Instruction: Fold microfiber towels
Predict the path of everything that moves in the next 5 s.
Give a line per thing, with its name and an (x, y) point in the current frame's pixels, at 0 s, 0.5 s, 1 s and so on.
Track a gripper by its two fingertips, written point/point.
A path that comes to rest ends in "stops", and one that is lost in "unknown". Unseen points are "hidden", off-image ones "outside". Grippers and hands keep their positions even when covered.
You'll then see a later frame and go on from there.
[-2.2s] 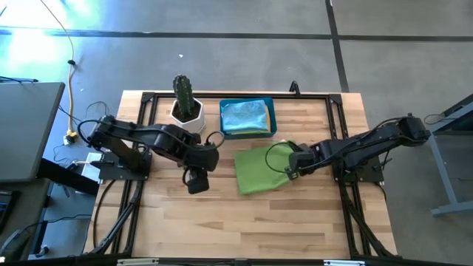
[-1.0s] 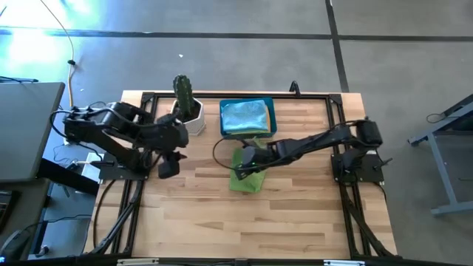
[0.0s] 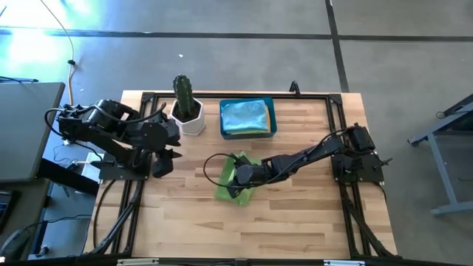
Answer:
green microfiber towel: (238, 179) (229, 181) (223, 183) (221, 183) (220, 184) (220, 184) (236, 179) (246, 177) (251, 176) stops
robot's left gripper: (180, 147)/(181, 156) (179, 150)/(180, 159) (179, 150)/(180, 159) (179, 149)/(181, 158) (179, 148)/(181, 158) (180, 148)/(181, 158) (180, 148)/(181, 158) (181, 146)/(183, 155) (187, 160)/(185, 171) (179, 175)/(177, 186) (173, 184)/(171, 195)
robot's right gripper: (231, 184)/(231, 184) (223, 185)/(223, 185) (216, 184)/(216, 184) (211, 185)/(213, 182) (210, 190)/(212, 184) (230, 183)/(233, 178) (252, 180)/(254, 176) (265, 177)/(267, 172) (231, 189)/(234, 183) (229, 199)/(232, 188) (233, 197)/(236, 186)

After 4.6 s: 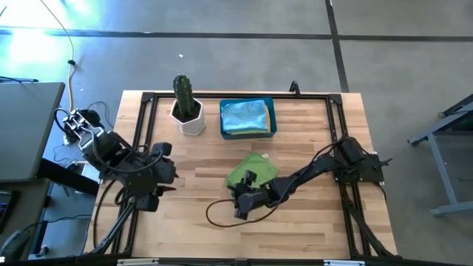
green microfiber towel: (251, 176) (251, 176) (251, 176) (251, 176) (248, 177) (256, 168) (263, 158) (279, 128) (278, 113) (260, 112) (249, 114)
robot's right gripper: (230, 198)/(233, 187) (233, 196)/(237, 185) (235, 195)/(239, 185) (235, 193)/(241, 184) (237, 193)/(240, 189) (237, 197)/(237, 196) (247, 158)/(247, 157) (277, 106)/(277, 106) (285, 90)/(285, 90) (248, 97)/(248, 97) (234, 111)/(234, 111)

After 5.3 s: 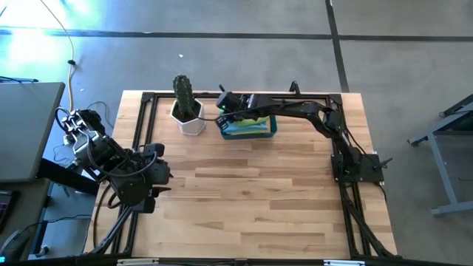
robot's left gripper: (172, 178)/(170, 188) (173, 175)/(172, 186) (179, 169)/(179, 179) (182, 153)/(184, 164) (186, 148)/(189, 158) (191, 142)/(194, 151) (192, 136)/(196, 145) (206, 137)/(209, 147) (204, 121)/(208, 129) (194, 125)/(197, 133) (178, 126)/(182, 132)
robot's right gripper: (228, 114)/(229, 114) (230, 115)/(237, 109) (262, 113)/(268, 105) (290, 135)/(297, 130) (300, 144)/(304, 138) (298, 146)/(302, 141) (293, 148)/(296, 143) stops

